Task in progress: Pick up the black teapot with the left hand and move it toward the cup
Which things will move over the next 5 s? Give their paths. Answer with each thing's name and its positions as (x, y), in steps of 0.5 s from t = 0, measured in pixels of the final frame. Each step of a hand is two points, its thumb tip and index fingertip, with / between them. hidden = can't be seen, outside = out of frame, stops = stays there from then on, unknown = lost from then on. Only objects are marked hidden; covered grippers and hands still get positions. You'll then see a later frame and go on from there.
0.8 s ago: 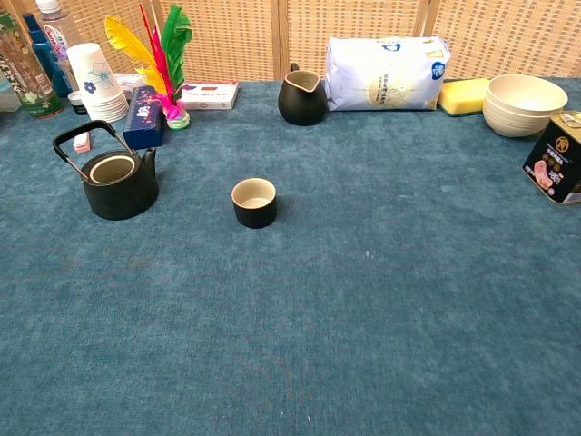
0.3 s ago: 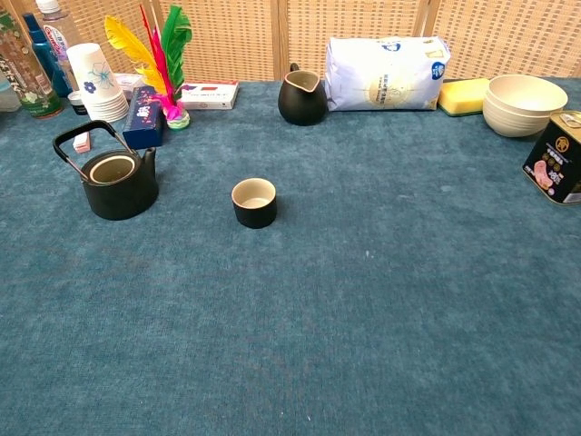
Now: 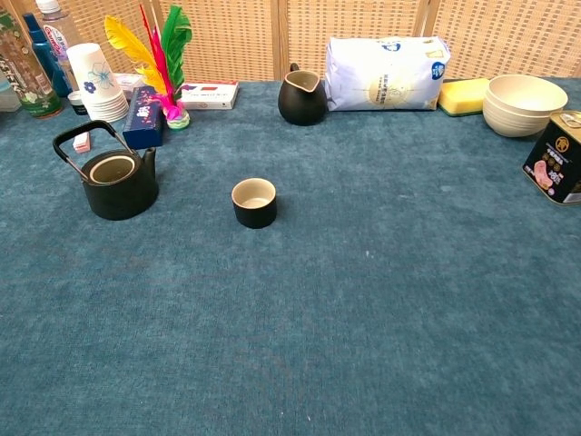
black teapot: (115, 178) (115, 178) (115, 177) (110, 168) (97, 156) (91, 152) stops
left robot hand: outside (101, 185)/(143, 80) (121, 191)/(160, 92) (115, 185)/(152, 91) (77, 159)/(106, 68) (41, 129)/(62, 36) (42, 120)/(66, 29) (60, 121)/(83, 39) (78, 123)/(97, 59) (94, 129)/(102, 95) (98, 131)/(96, 111)

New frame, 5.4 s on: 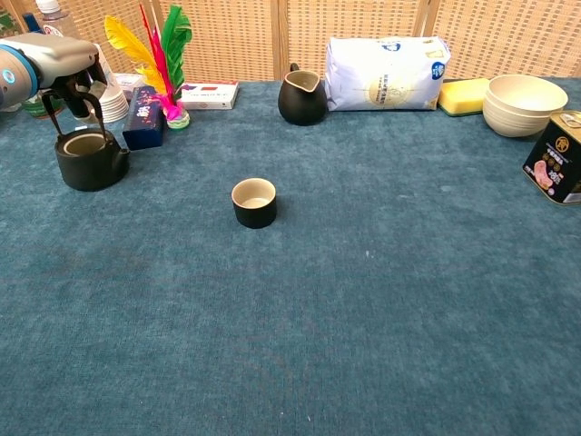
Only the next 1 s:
black teapot: (89, 150) (93, 132) (110, 116)
left robot hand: (94, 122)/(90, 105) (93, 98)/(94, 89) (109, 80)/(105, 66)

